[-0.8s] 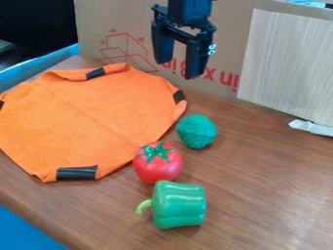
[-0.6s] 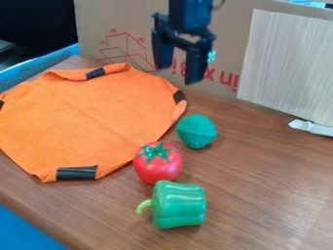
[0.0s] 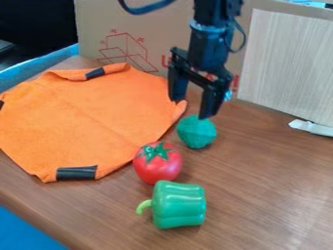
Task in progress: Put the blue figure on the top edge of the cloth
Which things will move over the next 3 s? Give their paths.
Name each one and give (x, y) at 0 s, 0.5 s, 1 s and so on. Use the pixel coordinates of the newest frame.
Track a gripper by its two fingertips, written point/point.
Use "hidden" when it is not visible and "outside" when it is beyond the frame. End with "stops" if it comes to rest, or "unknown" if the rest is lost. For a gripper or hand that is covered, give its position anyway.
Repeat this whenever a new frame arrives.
teal textured toy: (197, 132) (197, 129) (199, 119) (200, 108) (186, 100) (168, 92) (157, 88)
robot gripper: (177, 101)/(206, 117) (188, 115)/(215, 135) (190, 108)/(215, 127) (192, 101)/(216, 118) (177, 95)/(202, 109) (159, 90)/(183, 101) (147, 87)/(172, 95)

